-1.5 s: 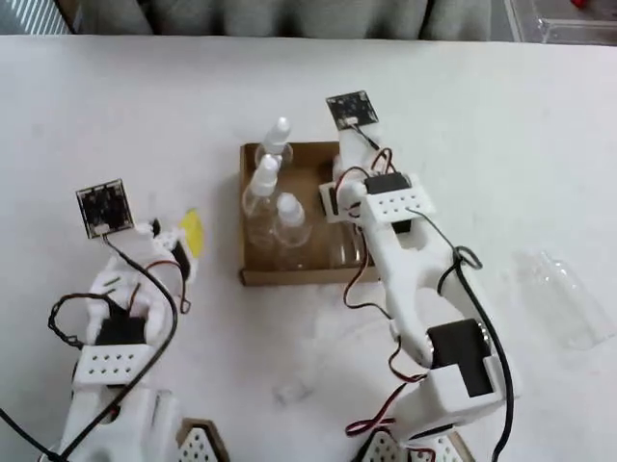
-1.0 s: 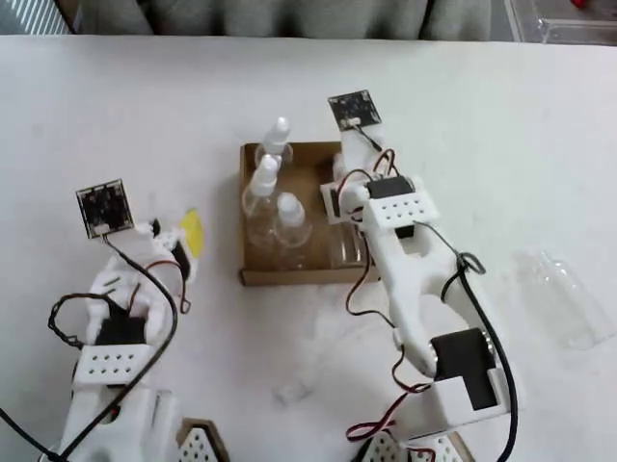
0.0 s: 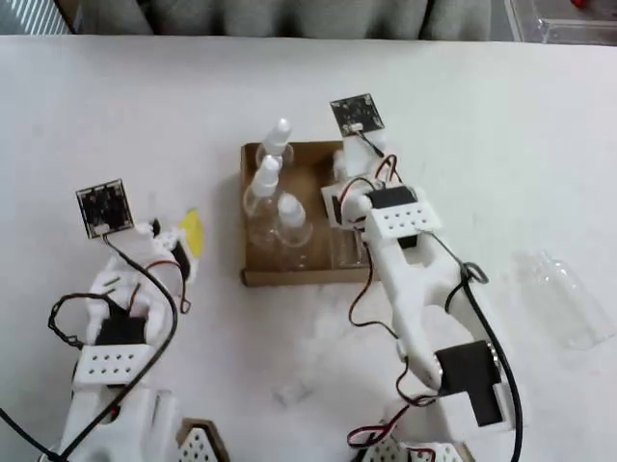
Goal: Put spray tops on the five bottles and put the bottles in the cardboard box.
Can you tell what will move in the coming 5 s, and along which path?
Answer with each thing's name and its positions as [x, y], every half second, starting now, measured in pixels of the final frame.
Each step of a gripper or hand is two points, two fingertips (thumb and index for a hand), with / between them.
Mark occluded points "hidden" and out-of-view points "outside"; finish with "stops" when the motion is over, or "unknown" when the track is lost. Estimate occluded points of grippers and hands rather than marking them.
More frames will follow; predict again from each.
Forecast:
uncapped clear bottle: [349, 212] [352, 212] [355, 212] [375, 218] [420, 233] [455, 247] stops
right gripper: [332, 197]/[370, 193] [333, 195]/[373, 190] [335, 193]/[375, 187] [354, 200]/[395, 193] [397, 221]/[439, 212] [428, 243]/[472, 233] [428, 245]/[476, 235] [424, 248]/[481, 237] [425, 223]/[481, 210] [403, 200]/[449, 186] [376, 176]/[410, 162]

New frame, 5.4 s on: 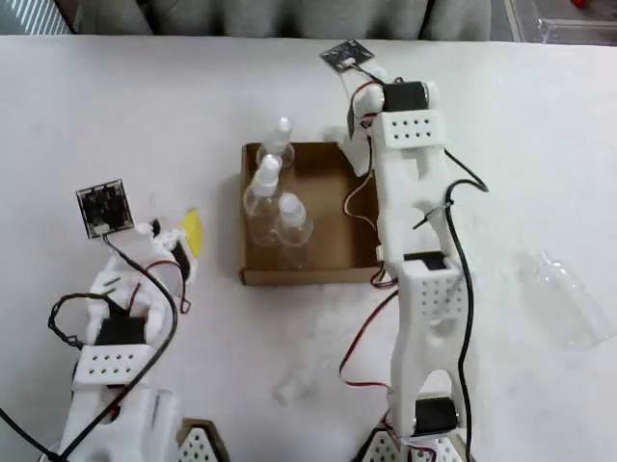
cardboard box: [313, 214] [313, 214] [313, 214] [313, 214] [313, 214] [313, 214] [311, 213] [296, 211] [274, 209] stops
capped clear spray bottle: [277, 156] [277, 156] [277, 156] [277, 156] [277, 156] [277, 156] [276, 156] [262, 154] [245, 151] stops
capped clear spray bottle: [262, 201] [262, 201] [262, 201] [262, 201] [262, 201] [262, 201] [261, 201] [246, 198] [224, 192] stops
capped clear spray bottle: [293, 232] [293, 232] [293, 232] [293, 232] [293, 232] [293, 232] [292, 232] [276, 229] [250, 224] stops
left gripper: [156, 220]/[193, 209] [156, 220]/[193, 209] [156, 220]/[193, 209] [152, 221]/[187, 209] [144, 221]/[177, 208] stops
right gripper: [354, 157]/[378, 143] [392, 145]/[419, 136] [423, 152]/[449, 147] [411, 185]/[430, 183] [409, 210]/[423, 210] [400, 222]/[417, 222] [392, 234]/[409, 234] [374, 233]/[390, 232] [350, 230]/[368, 227] [358, 191]/[379, 186] [354, 166]/[377, 157]

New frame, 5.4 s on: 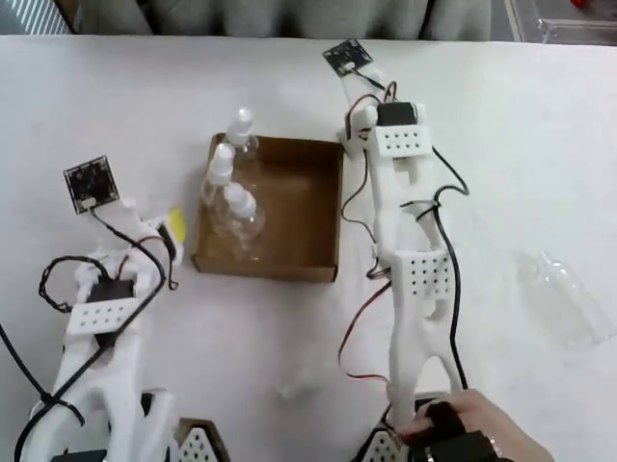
white spray top with tube: [355, 142] [355, 145] [357, 148] [359, 149] hidden hidden hidden [392, 304] [387, 312] stops
right gripper: [347, 149]/[371, 138] [348, 155]/[371, 141] [351, 164]/[368, 145] [351, 167]/[364, 152] [390, 152]/[406, 144] [426, 195]/[442, 194] [406, 253]/[427, 252] [396, 276]/[426, 274] [422, 268]/[463, 267] [436, 257]/[484, 265] [432, 245]/[482, 261]
human hand: [397, 432]/[417, 413] [386, 441]/[392, 423] [375, 458]/[398, 436] [432, 460]/[450, 439] outside outside outside outside outside outside outside

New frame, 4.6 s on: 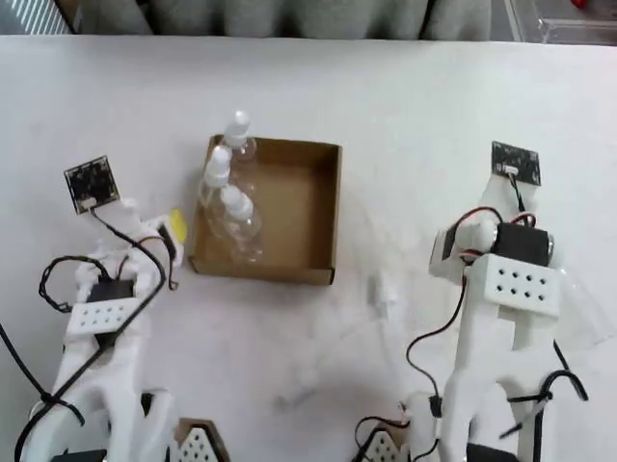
left gripper: [143, 220]/[176, 210] [143, 220]/[176, 210] [143, 220]/[176, 210] [143, 220]/[176, 210] [143, 220]/[176, 210] [143, 220]/[176, 210] [143, 220]/[176, 210] [143, 220]/[176, 210] [143, 220]/[176, 210] [143, 222]/[177, 212] [146, 229]/[184, 223]
right gripper: [438, 254]/[487, 265] [431, 243]/[481, 260] [436, 244]/[484, 265] [431, 243]/[481, 262] [427, 241]/[478, 259] [425, 241]/[477, 257] [423, 248]/[477, 259] [422, 251]/[477, 261] [422, 253]/[476, 262] [428, 254]/[474, 263] [450, 261]/[489, 272]

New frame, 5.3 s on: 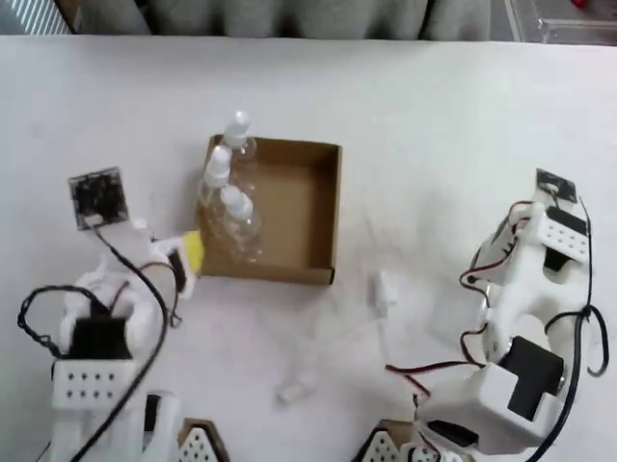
uncapped clear bottle: hidden hidden hidden hidden hidden hidden hidden [526, 212] [494, 207] [439, 199] [370, 215]
white spray top with tube: [387, 314] [387, 314] [387, 314] [387, 314] [387, 314] [384, 313] [376, 307] [350, 285] [309, 247] [265, 205] [210, 160]
left gripper: [154, 239]/[197, 232] [271, 258]/[317, 267] [339, 292]/[387, 309] [363, 285]/[417, 298] [373, 281]/[423, 288] [373, 279]/[403, 283] [367, 272]/[389, 275] [341, 247]/[368, 251] [295, 199]/[322, 200] [242, 141]/[268, 136] [156, 85]/[182, 76]
right gripper: [474, 266]/[512, 280] [481, 269]/[519, 285] [484, 268]/[522, 284] [483, 268]/[521, 284] [482, 268]/[520, 284] [482, 268]/[520, 284] [485, 264]/[524, 280] [499, 218]/[542, 234] [471, 185]/[518, 196] [411, 178]/[461, 180] [337, 199]/[386, 188]

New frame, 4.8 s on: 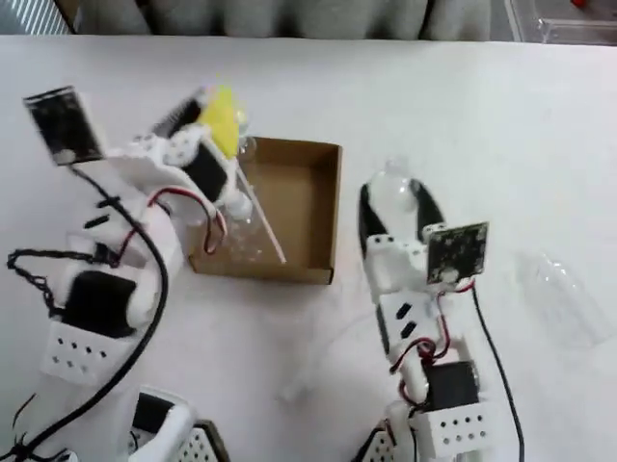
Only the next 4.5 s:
uncapped clear bottle: [395, 204] [333, 231] [323, 241] [300, 258] [282, 272] [282, 274] stops
white spray top with tube: [236, 167] [171, 151] [195, 119] [195, 148] [197, 172] [204, 175] [198, 168] [202, 170] [205, 173] [204, 183]
left gripper: [200, 92]/[225, 84] [91, 73]/[119, 65] [128, 25]/[158, 16] [143, 55]/[173, 49] [158, 83]/[187, 80] [167, 98]/[194, 99] [157, 92]/[183, 94] [159, 94]/[185, 95] [163, 97]/[190, 97] [163, 113]/[191, 113]
right gripper: [364, 185]/[415, 179] [296, 220]/[344, 201] [290, 232]/[337, 213] [265, 254]/[308, 228] [245, 273]/[284, 240] [245, 276]/[284, 244] [247, 278]/[284, 245] stops

